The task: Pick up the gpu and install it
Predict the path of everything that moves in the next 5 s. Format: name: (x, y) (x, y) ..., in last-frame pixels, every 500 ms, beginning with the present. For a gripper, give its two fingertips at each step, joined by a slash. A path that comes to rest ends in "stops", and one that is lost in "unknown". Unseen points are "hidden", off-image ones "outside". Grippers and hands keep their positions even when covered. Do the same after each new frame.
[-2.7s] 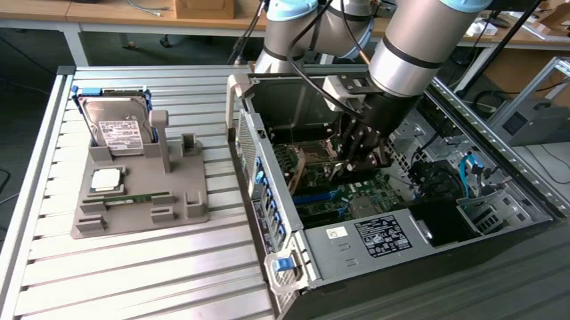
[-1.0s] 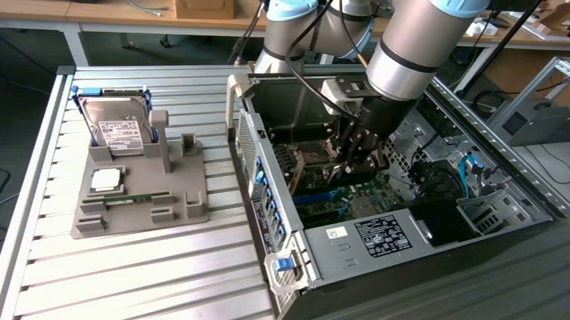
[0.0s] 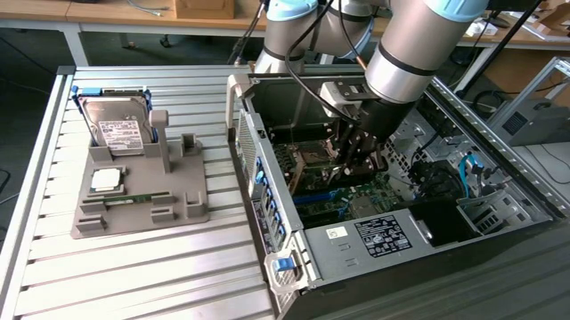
black graphics card with metal bracket: (332, 180) (329, 181) (325, 182) (322, 184) (319, 186) (317, 187) stops
black robot gripper: (342, 182)/(340, 174) (338, 183)/(336, 175) (333, 185)/(332, 177) (330, 187)/(328, 179) (327, 188)/(325, 180) (325, 190)/(323, 182) stops

